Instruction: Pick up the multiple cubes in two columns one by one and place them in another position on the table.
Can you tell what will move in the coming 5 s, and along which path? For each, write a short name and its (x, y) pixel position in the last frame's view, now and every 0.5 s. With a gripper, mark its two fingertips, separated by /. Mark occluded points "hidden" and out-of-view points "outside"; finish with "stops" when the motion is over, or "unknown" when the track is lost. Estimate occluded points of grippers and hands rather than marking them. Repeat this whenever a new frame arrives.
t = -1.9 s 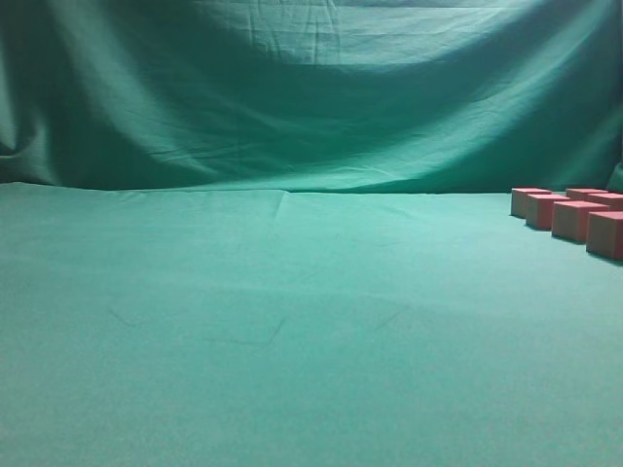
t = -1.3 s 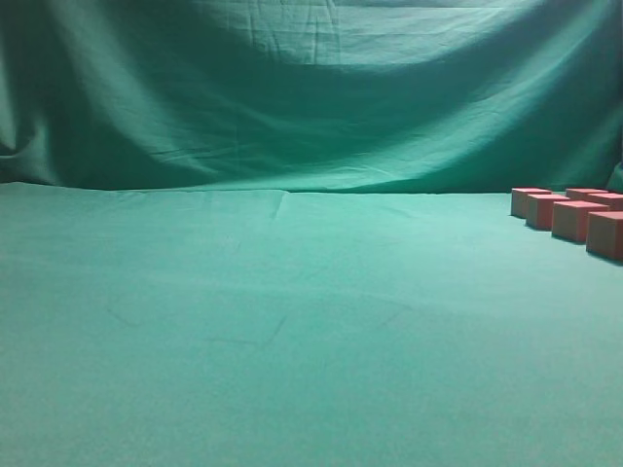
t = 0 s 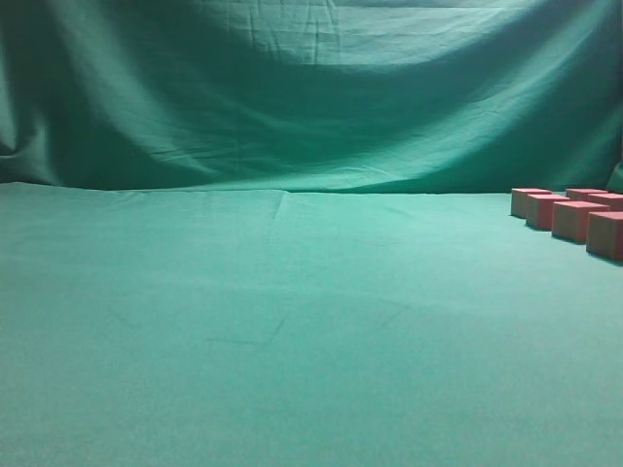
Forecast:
pink cube: hidden hidden hidden hidden hidden hidden hidden (566, 152) (456, 110) (408, 164) (386, 220)
black gripper: outside outside outside outside (621, 205)/(621, 199) (621, 234)/(621, 227) (618, 231)/(621, 223) (556, 167)/(579, 158) (442, 124)/(478, 116) (396, 178)/(430, 169) (373, 232)/(406, 223)

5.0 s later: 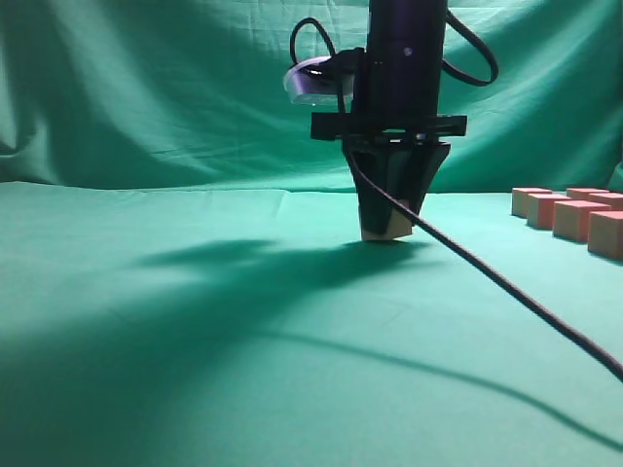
black gripper: (374, 232)/(406, 223) (368, 228)/(404, 220) (359, 193)/(424, 183) outside outside outside outside outside outside outside (302, 145)/(322, 133)

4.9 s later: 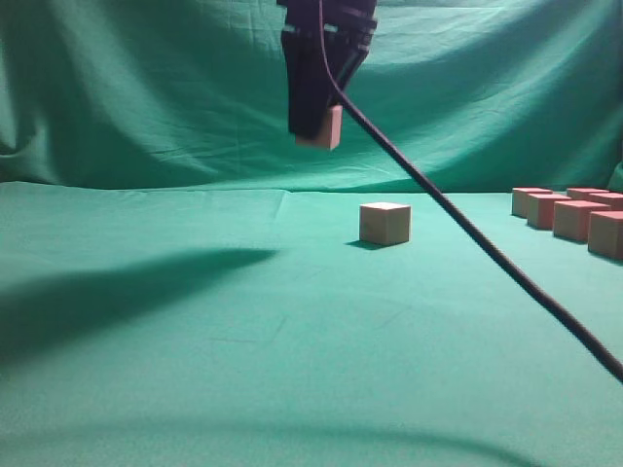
pink cube: (318, 126) (304, 182) (314, 197) (320, 207) (321, 213) (322, 220) stops
black gripper: (304, 135)/(324, 124) (293, 193)/(310, 183) (303, 208)/(320, 199) (309, 217)/(326, 208) (308, 223)/(326, 214) (308, 234)/(328, 220) (297, 142)/(331, 131) outside (612, 81)/(621, 76) (605, 141)/(621, 135) (596, 213)/(621, 206)

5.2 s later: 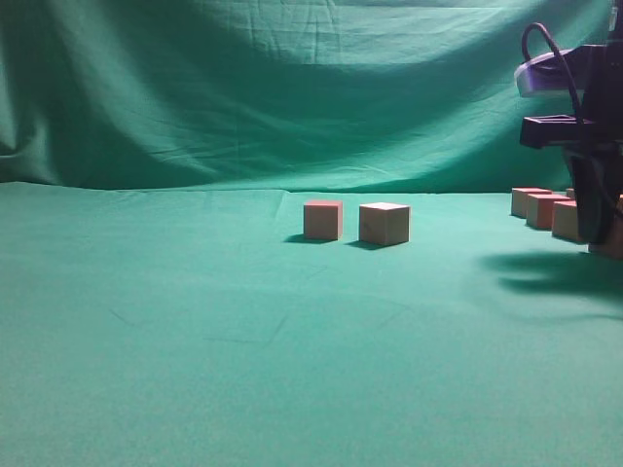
pink cube: (612, 235) (455, 100) (248, 129) (249, 185) (262, 210) (263, 219) stops
black gripper: (593, 241)/(621, 234) (424, 106)/(474, 99) (221, 133)/(268, 138) (226, 192)/(270, 191) (241, 218)/(282, 214) (241, 226)/(282, 222) (241, 227)/(282, 223) (233, 229)/(289, 221) (218, 175)/(272, 169) outside outside

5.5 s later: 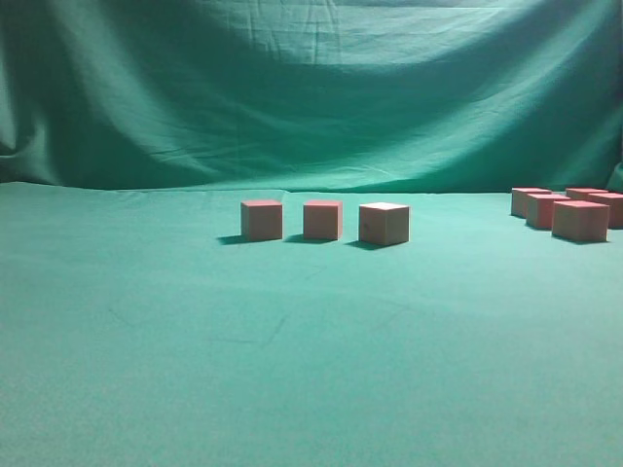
pink cube: hidden hidden hidden hidden hidden (373, 100) (267, 152) (233, 201) (224, 220) (217, 223) (216, 228)
black gripper: outside (621, 179)/(621, 175) (621, 223)/(621, 219) (621, 241)/(621, 235) (531, 163)/(551, 156) (344, 102)/(398, 96) (239, 157)/(290, 155) (206, 207)/(257, 206) (197, 225)/(247, 226) (191, 227)/(239, 230) (190, 231)/(239, 235)

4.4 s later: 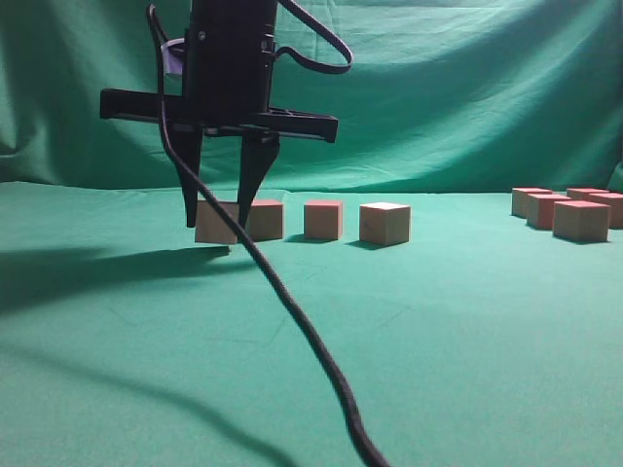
pink cube: (580, 221) (580, 221) (580, 221) (580, 221) (580, 221) (580, 221) (580, 221) (579, 216) (576, 194) (525, 109) (389, 96)
black gripper: (191, 227)/(239, 230) (190, 230)/(239, 234) (177, 231)/(252, 234) (148, 152)/(256, 160) outside (580, 12)/(621, 5) (588, 106)/(621, 100) (545, 193)/(618, 186) (547, 191)/(595, 185) (494, 114)/(538, 106) (351, 101)/(404, 91)

